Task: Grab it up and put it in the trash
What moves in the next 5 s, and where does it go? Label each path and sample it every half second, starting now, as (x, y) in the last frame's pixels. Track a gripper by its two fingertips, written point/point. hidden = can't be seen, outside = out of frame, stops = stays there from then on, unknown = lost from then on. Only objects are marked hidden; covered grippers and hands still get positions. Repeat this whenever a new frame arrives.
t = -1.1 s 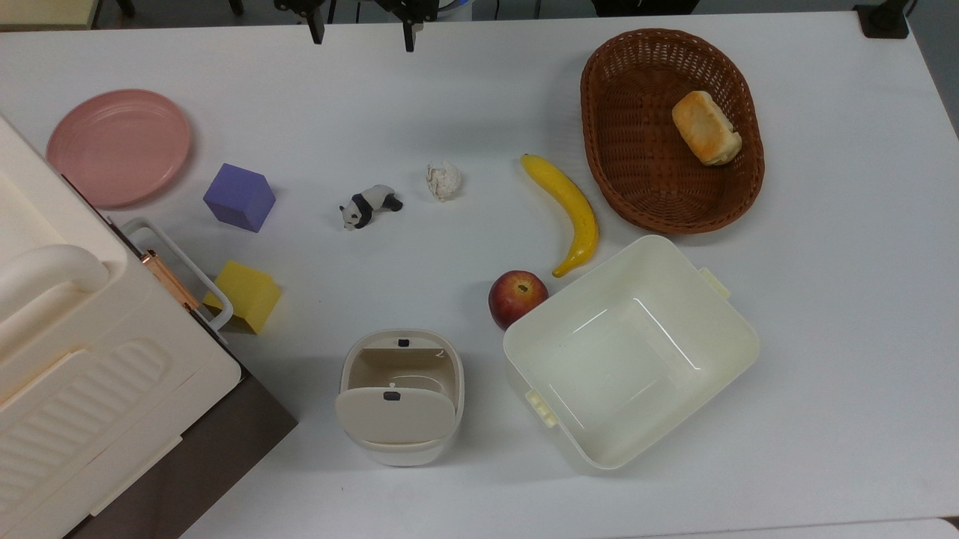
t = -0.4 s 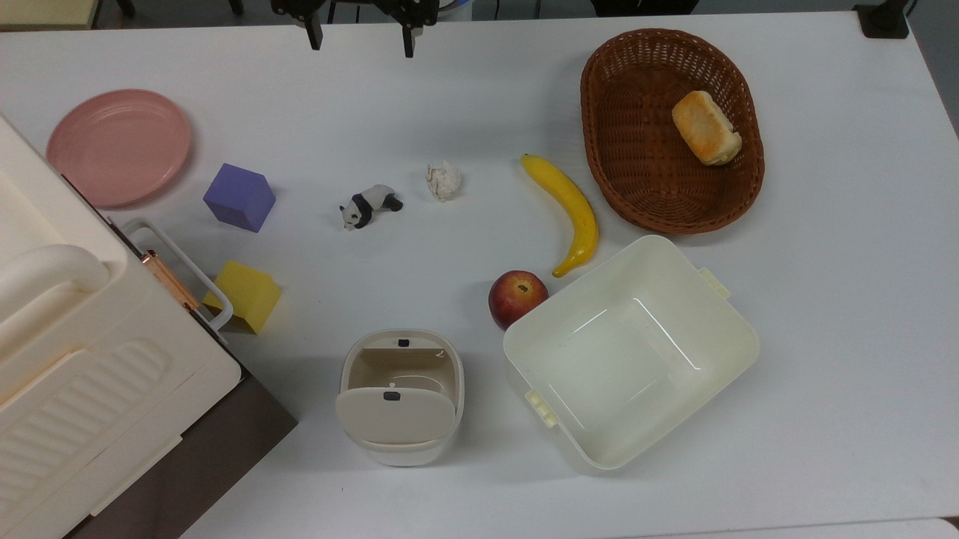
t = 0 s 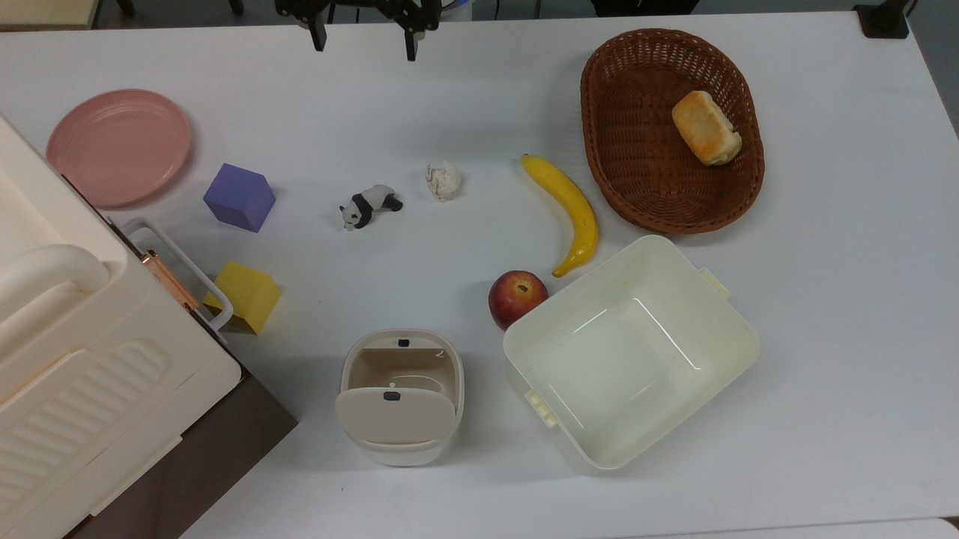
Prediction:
crumpled white paper ball: (444, 181) (444, 181) (444, 181) (444, 181) (444, 181) (444, 181) (444, 181) (444, 187) (425, 204) (400, 243) (389, 297)
gripper: (326, 47)/(409, 55) (340, 53)/(415, 73) (369, 88)/(438, 108) (384, 94)/(450, 112) (403, 140)/(465, 155) (414, 161)/(474, 173) (414, 175)/(472, 186) (437, 187)/(449, 189) (427, 205)/(440, 208) (387, 216)/(403, 220) (376, 291)/(395, 294)

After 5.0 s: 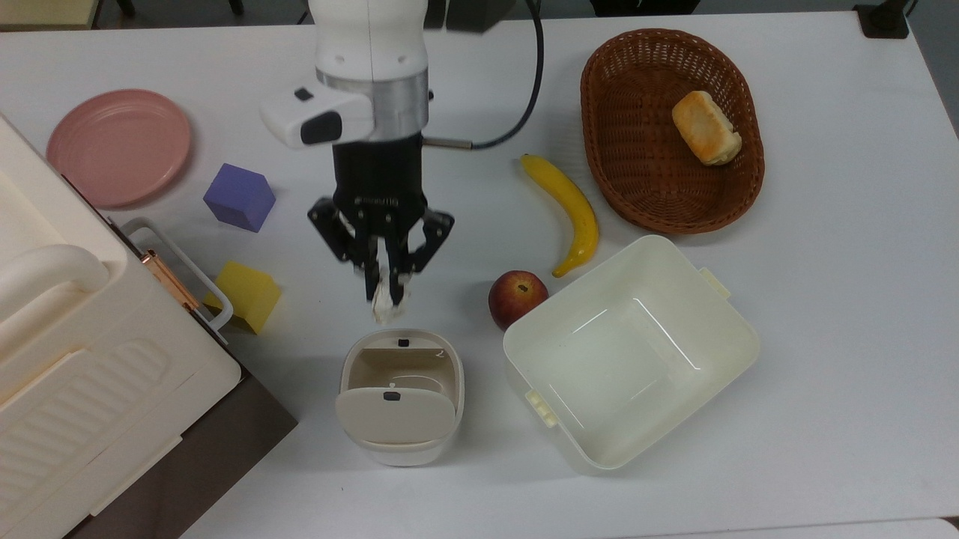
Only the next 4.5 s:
crumpled white paper ball: (388, 299) (387, 349) (390, 359) hidden hidden hidden hidden hidden hidden hidden
gripper: (375, 295)/(395, 298) (374, 349)/(394, 351) (371, 359)/(398, 362) (341, 347)/(423, 355) (331, 316)/(418, 327) (332, 203)/(417, 221) (352, 103)/(431, 125) (330, 74)/(409, 94) (302, 43)/(383, 57) (304, 48)/(386, 53)

